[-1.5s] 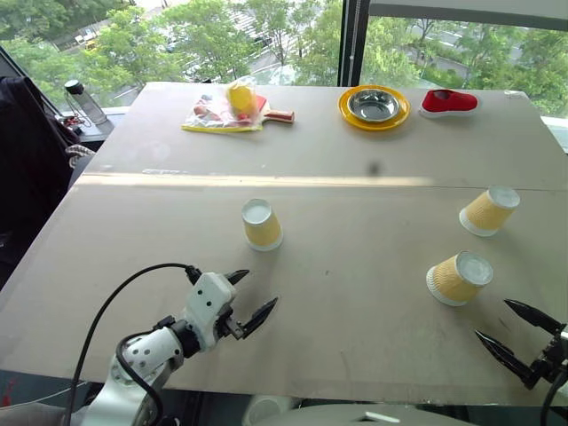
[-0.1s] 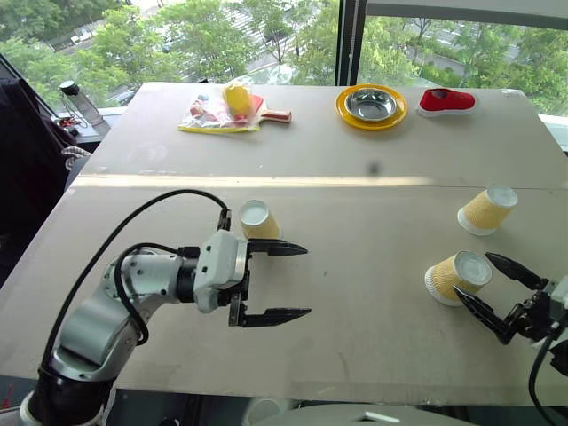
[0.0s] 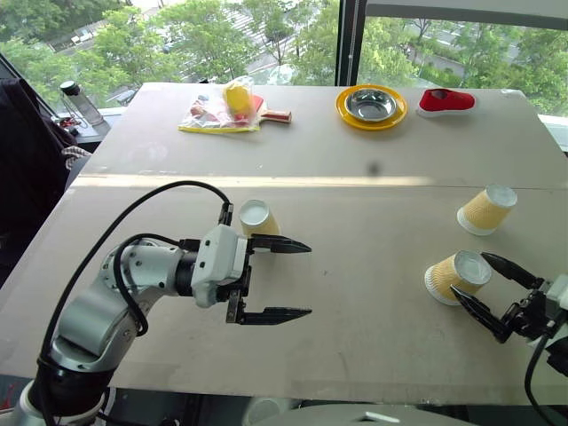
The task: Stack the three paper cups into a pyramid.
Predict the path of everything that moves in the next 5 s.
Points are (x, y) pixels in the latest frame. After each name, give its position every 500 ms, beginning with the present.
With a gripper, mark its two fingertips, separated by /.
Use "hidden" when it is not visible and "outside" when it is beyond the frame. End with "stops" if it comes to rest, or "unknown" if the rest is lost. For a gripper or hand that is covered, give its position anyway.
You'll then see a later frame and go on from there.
yellow paper cup: (458, 279) (458, 276) (457, 274) (379, 214) (338, 196) (332, 195) stops
yellow paper cup: (487, 211) (487, 211) (487, 211) (481, 208) (480, 208) (480, 208) (480, 208) (480, 208) (479, 206) (453, 203) (412, 199)
left gripper: (312, 249)/(312, 311) (314, 239)/(316, 299) (315, 229)/(320, 287) (288, 213)/(313, 249) (271, 210)/(307, 234) (279, 205)/(315, 228) (327, 203)/(355, 237) (348, 190)/(372, 229) (360, 186)/(384, 226) (340, 194)/(367, 230) (305, 209)/(335, 238)
right gripper: (450, 285)/(480, 253) (450, 279)/(478, 252) (449, 273)/(477, 251) (371, 213)/(394, 192) (327, 195)/(347, 174) (337, 208)/(360, 182) (430, 190)/(476, 173) (472, 184)/(525, 181) (472, 184)/(511, 187) (445, 183)/(477, 183) (404, 182)/(433, 176)

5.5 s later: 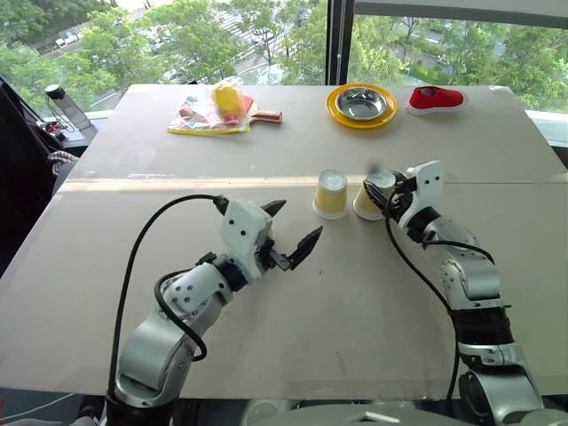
yellow paper cup: (330, 194) (329, 194) (331, 194) (333, 194) (336, 194) (338, 194) (338, 194) (343, 194) (334, 194) stops
yellow paper cup: (251, 228) (251, 228) (255, 227) (257, 225) (259, 221) (262, 218) (263, 218) (295, 139) (355, 151) (363, 159) (363, 157)
left gripper: (287, 200)/(323, 226) (283, 203)/(319, 227) (280, 214)/(317, 238) (268, 212)/(303, 232) (255, 207)/(289, 220) (242, 201)/(274, 209) (241, 201)/(272, 207) (279, 110)/(308, 129) (349, 121)/(370, 145) (359, 129)/(378, 154) (357, 129)/(379, 162)
right gripper: (363, 180)/(390, 170) (353, 186)/(379, 173) (360, 202)/(390, 184) (369, 227)/(396, 202) (373, 250)/(395, 216) (377, 273)/(395, 230) (378, 274)/(396, 232) (390, 260)/(413, 218) (436, 253)/(470, 219) (452, 246)/(491, 214) (452, 244)/(490, 210)

